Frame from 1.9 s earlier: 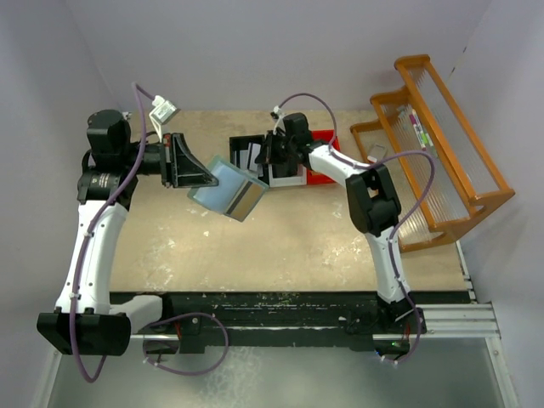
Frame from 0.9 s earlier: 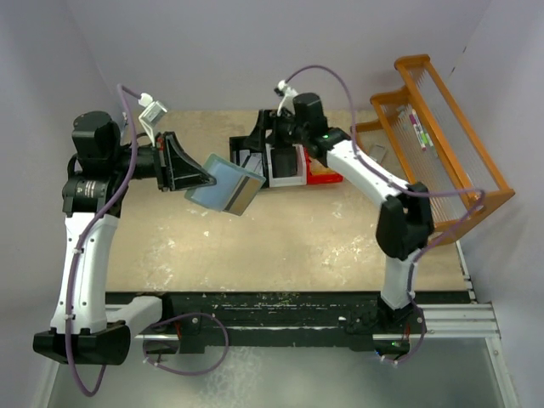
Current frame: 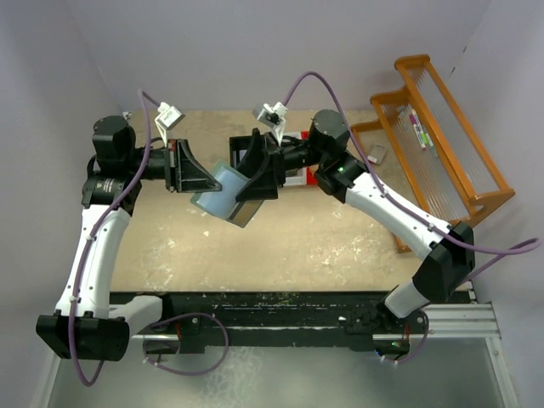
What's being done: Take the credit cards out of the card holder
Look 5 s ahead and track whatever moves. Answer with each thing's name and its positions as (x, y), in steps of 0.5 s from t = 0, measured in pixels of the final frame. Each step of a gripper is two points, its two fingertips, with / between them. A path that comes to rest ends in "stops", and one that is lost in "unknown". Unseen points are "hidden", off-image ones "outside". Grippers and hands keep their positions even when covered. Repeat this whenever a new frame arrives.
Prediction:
green card holder: (228, 195) (235, 198) (242, 171) (231, 164) (228, 169) (233, 170) (241, 168) (241, 168) (238, 168) (236, 168) (247, 161)
gold card with black stripe: (245, 207) (252, 211) (249, 191) (233, 186) (226, 190) (227, 188) (230, 183) (228, 179) (223, 177) (219, 174) (230, 165)
robot's left gripper: (222, 184)/(222, 184) (224, 184)/(223, 185) (222, 173)/(224, 184) (225, 178)/(226, 181) (225, 180)/(225, 180) (226, 186)/(227, 186) (225, 178)/(227, 182) (227, 176)/(227, 176) (226, 168)/(226, 168) (225, 182)/(226, 182) (226, 184)/(228, 184)
robot's right gripper: (236, 195)/(230, 179) (232, 190)/(232, 190) (247, 159)/(247, 159) (242, 147)/(242, 147) (232, 161)/(233, 158) (233, 172)/(233, 167) (242, 164)/(242, 164) (245, 155)/(245, 155) (243, 158)/(244, 157) (244, 164)/(244, 160) (254, 164)/(254, 163)

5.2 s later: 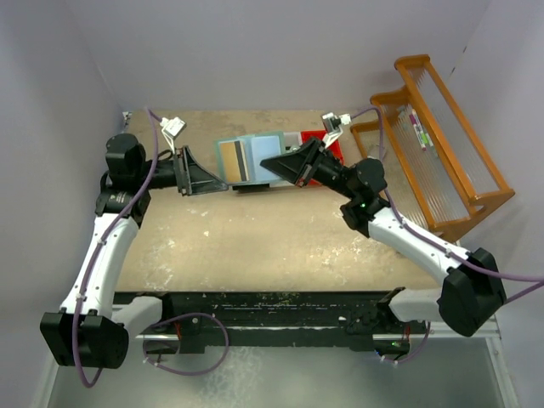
green card holder: (250, 159) (244, 163) (240, 164) (241, 168) (239, 171) (239, 174) (237, 174) (237, 172) (234, 172) (233, 179) (234, 181)
gold card with black stripe: (233, 161) (226, 165) (223, 166) (223, 170) (223, 172) (223, 174) (221, 174) (221, 172) (218, 173) (219, 182) (222, 183)
robot's right gripper: (262, 160)/(262, 160) (256, 165)/(256, 165) (251, 166)/(251, 166) (268, 157)/(277, 156) (255, 158)/(263, 151) (237, 184)/(240, 179) (232, 185)/(234, 181) (231, 181)/(236, 177) (230, 176)/(231, 176) (231, 176)/(231, 176) (234, 179)/(234, 177)

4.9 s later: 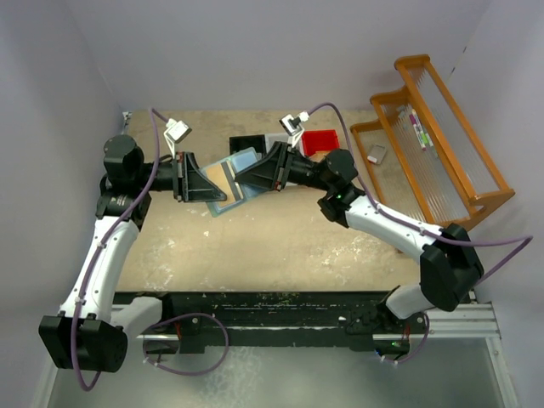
gold card with black stripe: (222, 184) (221, 183) (226, 185) (229, 185) (229, 184) (245, 178) (273, 167) (302, 156) (324, 154) (329, 157) (320, 159)
robot's right gripper: (234, 179)/(234, 178) (231, 179)/(231, 178) (233, 181)/(233, 181) (243, 183)/(243, 183) (242, 182)/(241, 181) (235, 179)/(235, 179) (243, 179)/(243, 179) (290, 151)/(291, 151) (332, 151)/(332, 151) (333, 147)/(333, 147) (321, 153)/(324, 153)

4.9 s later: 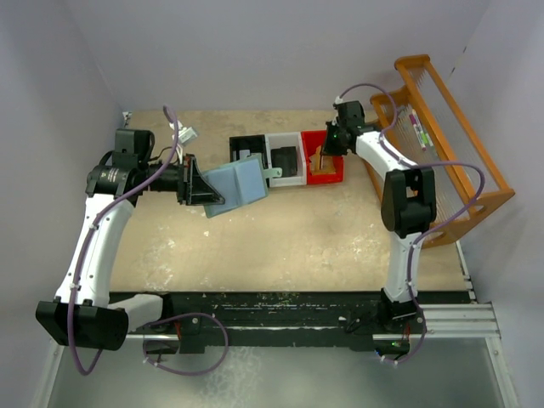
robot's left gripper: (225, 198)/(225, 199) (225, 197)/(226, 198) (226, 198)/(226, 199) (226, 197)/(227, 198) (226, 196)/(227, 197) (225, 193)/(225, 199) (225, 195)/(225, 196) (225, 192)/(225, 193) (220, 186)/(220, 187) (216, 185)/(217, 186) (214, 186)/(215, 186)
robot's right gripper: (322, 153)/(322, 153) (311, 133)/(332, 135) (268, 153)/(276, 145) (247, 184)/(247, 175) (231, 194)/(233, 189) (233, 189)/(233, 189) (239, 191)/(239, 190) (238, 194)/(241, 187) (240, 187)/(248, 179) (221, 191)/(234, 183) (219, 183)/(235, 179)

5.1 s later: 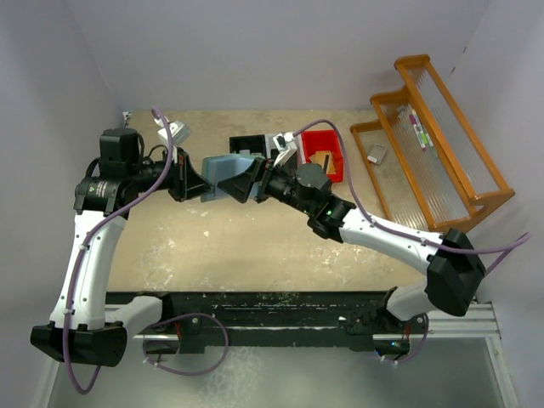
green card holder: (234, 178) (235, 177) (236, 177) (234, 176) (231, 174) (229, 172) (236, 177) (242, 181) (244, 184) (239, 178) (238, 177)
robot's left gripper: (214, 186)/(215, 187) (216, 185)/(217, 186) (218, 187)/(219, 188) (215, 184)/(216, 185) (205, 180)/(206, 180) (211, 181)/(212, 182) (219, 186)/(220, 187) (224, 191)/(224, 192) (224, 193)/(224, 194) (222, 188)/(223, 189) (222, 187)/(222, 188)
robot's right gripper: (219, 183)/(236, 179) (224, 182)/(242, 179) (250, 176)/(275, 174) (251, 186)/(272, 178) (212, 183)/(243, 172) (223, 189)/(256, 179) (256, 189)/(280, 177) (250, 200)/(261, 184) (264, 194)/(270, 184) (249, 187)/(252, 179) (241, 178)/(242, 177)

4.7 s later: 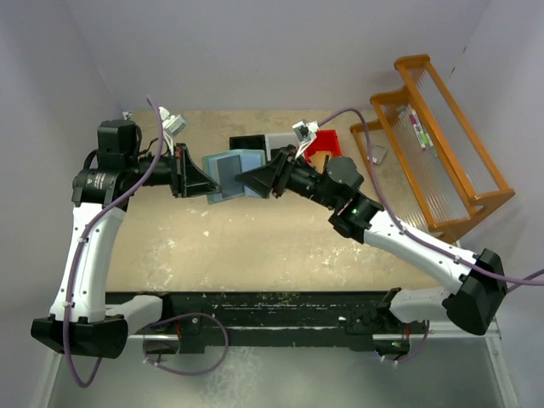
green card holder: (235, 175) (239, 178) (240, 179) (241, 180) (238, 184) (232, 186) (227, 183) (219, 175) (223, 178) (239, 189) (242, 195)
robot's left gripper: (221, 187)/(222, 187) (222, 188)/(222, 188) (223, 190)/(224, 192) (222, 187)/(222, 187) (221, 187)/(222, 188) (221, 188)/(222, 189) (215, 183)/(216, 184) (200, 175)/(201, 176) (206, 180)/(207, 181) (223, 188)/(224, 190) (227, 190)/(228, 193)
robot's right gripper: (236, 176)/(242, 172) (242, 180)/(243, 179) (243, 184)/(244, 184) (245, 185)/(246, 184) (240, 189)/(241, 189) (235, 194)/(236, 194) (235, 205)/(243, 195) (215, 197)/(227, 190) (225, 197)/(230, 193) (251, 202)/(251, 201) (251, 208)/(251, 207)

